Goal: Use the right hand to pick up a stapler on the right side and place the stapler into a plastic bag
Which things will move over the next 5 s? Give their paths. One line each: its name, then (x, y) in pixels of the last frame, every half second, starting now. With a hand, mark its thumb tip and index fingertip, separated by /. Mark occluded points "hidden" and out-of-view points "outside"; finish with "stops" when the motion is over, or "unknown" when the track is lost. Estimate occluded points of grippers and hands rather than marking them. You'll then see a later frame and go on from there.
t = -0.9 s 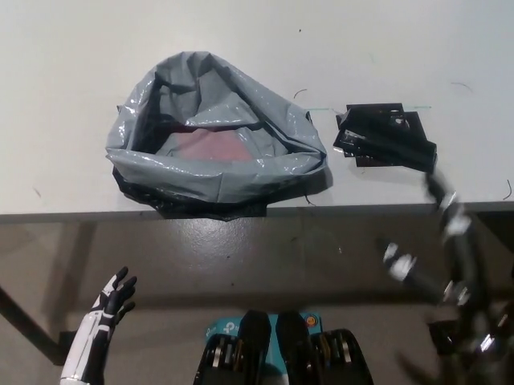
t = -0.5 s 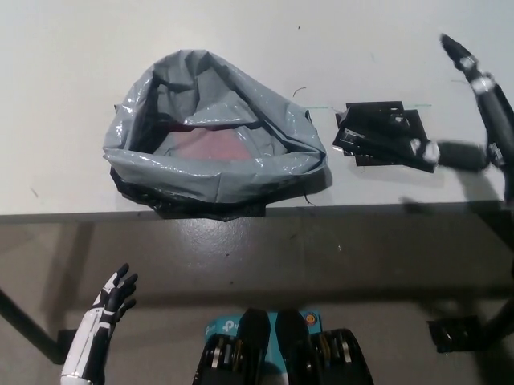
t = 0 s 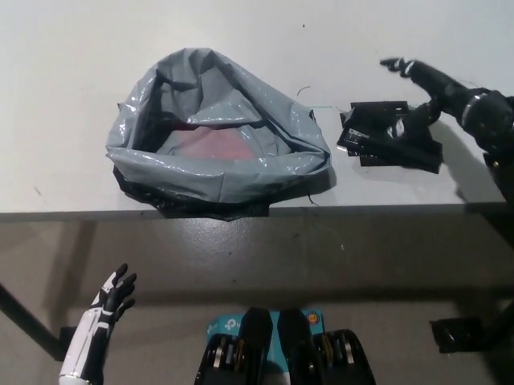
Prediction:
black stapler: (386, 140) (386, 140) (386, 140) (386, 140) (388, 144) (398, 144) (413, 136) (408, 77) (341, 21) (222, 51) (234, 98)
left hand: (114, 289)/(125, 265) (110, 286)/(123, 261) (109, 285)/(123, 260) (110, 283)/(124, 258) (110, 282)/(124, 257) (109, 283)/(124, 259) (108, 282)/(124, 258) (107, 278)/(123, 254) (106, 276)/(123, 252) (108, 279)/(125, 255) (112, 279)/(129, 256)
right hand: (386, 135)/(381, 63) (392, 170)/(385, 110) (387, 169)/(379, 107) (379, 160)/(374, 108) (369, 153)/(374, 111) (379, 138)/(392, 110) (396, 109)/(411, 99) (403, 47)/(409, 39) (333, 6)/(339, 1) (197, 21)/(196, 3) (207, 80)/(223, 50)

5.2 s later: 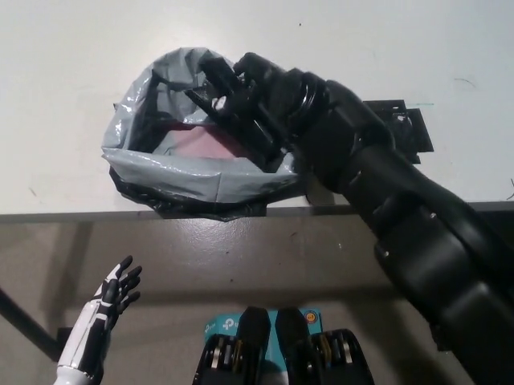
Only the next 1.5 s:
black stapler: (239, 117) (244, 142) (245, 148) (245, 148)
left hand: (114, 279)/(131, 257) (117, 273)/(134, 251) (119, 270)/(136, 248) (121, 266)/(138, 246)
right hand: (210, 104)/(234, 69) (226, 95)/(224, 18) (237, 19)/(247, 2) (302, 94)/(329, 12)

